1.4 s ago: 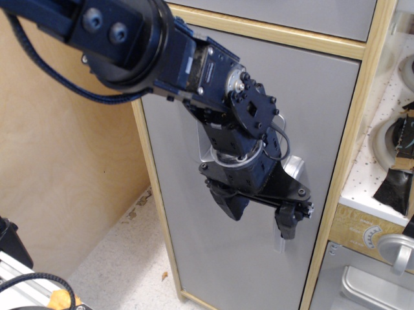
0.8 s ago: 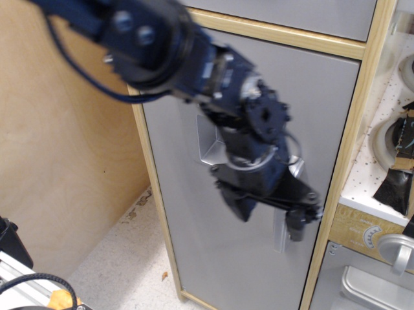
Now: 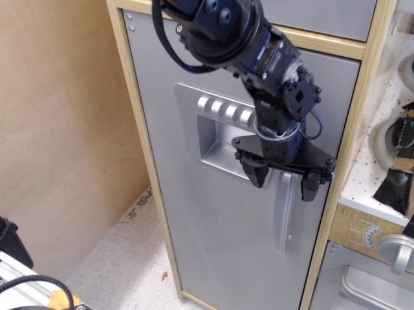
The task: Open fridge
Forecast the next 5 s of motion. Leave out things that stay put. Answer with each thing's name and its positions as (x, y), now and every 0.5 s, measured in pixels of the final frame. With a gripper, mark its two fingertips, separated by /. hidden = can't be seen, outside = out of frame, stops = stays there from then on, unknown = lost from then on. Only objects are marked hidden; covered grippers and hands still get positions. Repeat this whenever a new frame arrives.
grey toy fridge door: (239, 170) (235, 174) (230, 177) (225, 181) (224, 181) (224, 181) (224, 182) (224, 182) (210, 188) (190, 195) (159, 201)
black robot gripper: (260, 187)/(307, 201) (255, 200)/(293, 211) (251, 213)/(279, 221) (240, 251)/(287, 267) (293, 287)/(345, 300) (364, 274)/(403, 291) (354, 241)/(394, 263) (323, 211)/(370, 237) (288, 221)/(338, 248) (249, 251)/(302, 280) (202, 274)/(255, 302)

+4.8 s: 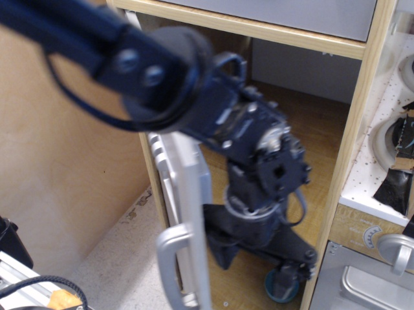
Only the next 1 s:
grey toy fridge door: (177, 199) (139, 201) (116, 196)
black robot gripper: (225, 269)/(279, 298) (174, 264)/(223, 287) (141, 236)/(184, 255)

